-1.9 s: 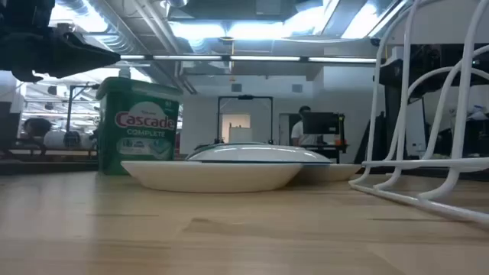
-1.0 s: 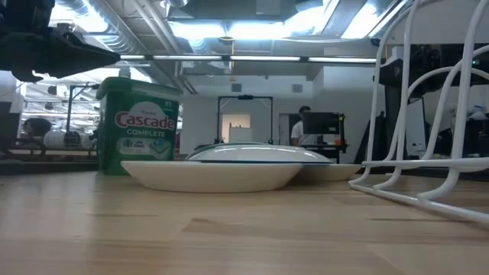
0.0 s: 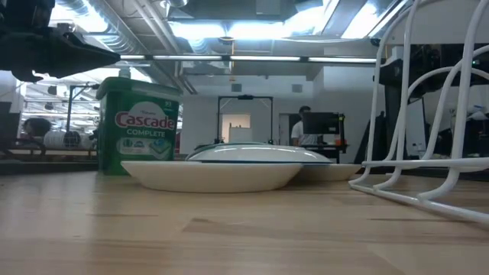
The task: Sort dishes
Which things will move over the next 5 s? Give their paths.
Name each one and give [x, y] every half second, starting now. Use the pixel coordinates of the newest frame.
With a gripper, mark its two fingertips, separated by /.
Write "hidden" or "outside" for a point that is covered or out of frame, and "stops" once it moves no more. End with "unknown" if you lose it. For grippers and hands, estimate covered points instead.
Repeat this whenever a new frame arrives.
robot's left gripper: [120, 59]/[116, 62] [120, 56]/[116, 47] [122, 35]/[119, 25] [129, 15]/[127, 5] [186, 7]/[188, 6] [210, 84]/[209, 94] [200, 123]/[199, 133] [180, 144]/[176, 154] [179, 148]/[176, 158] [186, 153]/[182, 163] [192, 151]/[188, 166]

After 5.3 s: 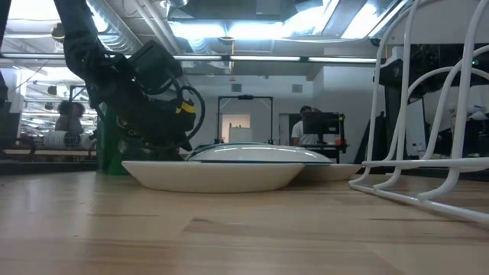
green plate: [240, 153] [241, 152] [247, 144] [249, 141] stops
robot's left gripper: [190, 152]/[186, 167] [195, 151]/[191, 166] [201, 139]/[200, 153] [201, 136]/[202, 150] stops
robot's right gripper: [374, 81]/[373, 86] [374, 81]/[373, 86] [374, 81]/[373, 86] [374, 80]/[373, 88] [371, 63]/[374, 72] [345, 53]/[351, 60] [293, 68]/[301, 74] [283, 117]/[293, 119] [283, 123]/[294, 125] [270, 106]/[282, 111] [258, 109]/[271, 115]

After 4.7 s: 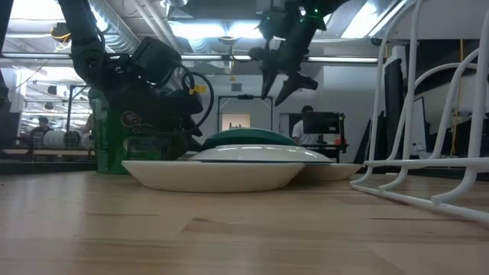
green plate: [249, 141] [249, 141] [249, 141] [249, 141] [249, 142] [249, 143] [244, 144] [241, 146] [239, 147] [239, 151] hidden
robot's left gripper: [201, 136]/[202, 150] [201, 136]/[202, 150] [201, 136]/[202, 150] [201, 136]/[202, 150] [201, 136]/[202, 150] [201, 136]/[202, 150] [200, 137]/[201, 151] [201, 136]/[201, 150] [203, 138]/[202, 151] [201, 146]/[200, 150] [198, 151]/[198, 151]
robot's right gripper: [263, 102]/[275, 108] [256, 123]/[270, 129] [253, 131]/[268, 136] [261, 135]/[275, 139] [268, 137]/[282, 141] [271, 143]/[286, 146] [266, 146]/[281, 150] [262, 146]/[278, 151] [261, 146]/[276, 150] [262, 145]/[277, 150] [248, 119]/[261, 126]

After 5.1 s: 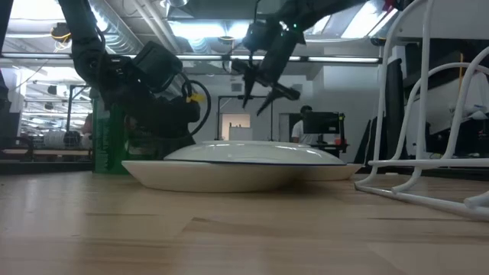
robot's left gripper: [198, 151]/[198, 151] [200, 153]/[200, 153] [202, 154]/[202, 155] [202, 155]/[202, 155] [196, 161]/[196, 162] [197, 161]/[197, 161] [202, 157]/[202, 163] [213, 150]/[208, 166] [222, 147]/[218, 163] [221, 152]/[217, 169] [220, 144]/[218, 160]
robot's right gripper: [243, 109]/[256, 116] [255, 106]/[267, 111] [260, 100]/[271, 108] [279, 81]/[285, 92] [309, 57]/[311, 68] [323, 85]/[330, 92] [329, 91]/[337, 98] stops

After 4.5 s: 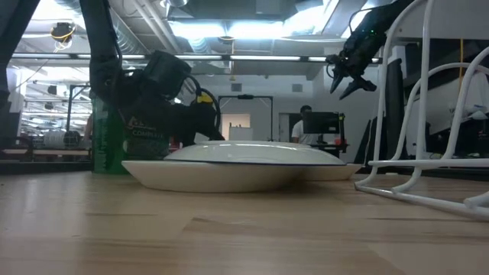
plain white plate: [214, 176] [214, 176] [214, 176] [214, 176] [213, 176] [209, 176] [193, 177] [183, 179] stops
white plate with blue rim: [254, 154] [254, 154] [254, 154] [254, 154] [254, 154] [254, 154] [259, 161] [267, 172] stops
robot's left gripper: [221, 152]/[217, 169] [220, 144]/[218, 160] [229, 120]/[232, 134] [247, 121]/[253, 128] [238, 139]/[241, 147] [233, 142]/[233, 151] [213, 150]/[211, 158] [191, 148]/[189, 157] [194, 129]/[194, 138] [180, 134]/[176, 143] [190, 131]/[188, 140]
robot's right gripper: [331, 94]/[339, 100] [331, 94]/[340, 101] [331, 94]/[340, 101] [324, 93]/[332, 100] [314, 91]/[322, 98] [305, 88]/[312, 95] [294, 83]/[301, 91] [282, 77]/[289, 86] [283, 80]/[291, 89] [284, 71]/[292, 82] [260, 78]/[271, 89]

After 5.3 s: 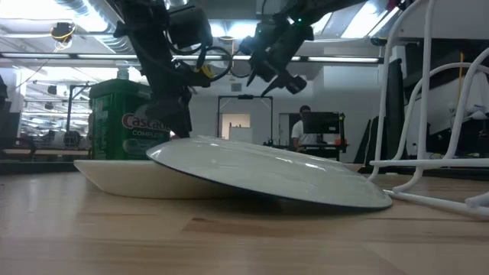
robot's left gripper: [190, 131]/[187, 140] [163, 145]/[156, 152] [154, 168]/[144, 179] [163, 166]/[154, 178] [168, 164]/[158, 176] [167, 164]/[158, 176] [167, 164]/[158, 176] [168, 164]/[158, 176] [169, 156]/[159, 170] stops
robot's right gripper: [249, 88]/[261, 98] [249, 108]/[262, 116] [250, 115]/[263, 123] [253, 119]/[267, 125] [250, 119]/[264, 126] [237, 119]/[249, 125] [251, 137]/[253, 138] [261, 149]/[262, 149] [264, 152]/[264, 152] [262, 148]/[263, 148] [273, 147]/[274, 147]

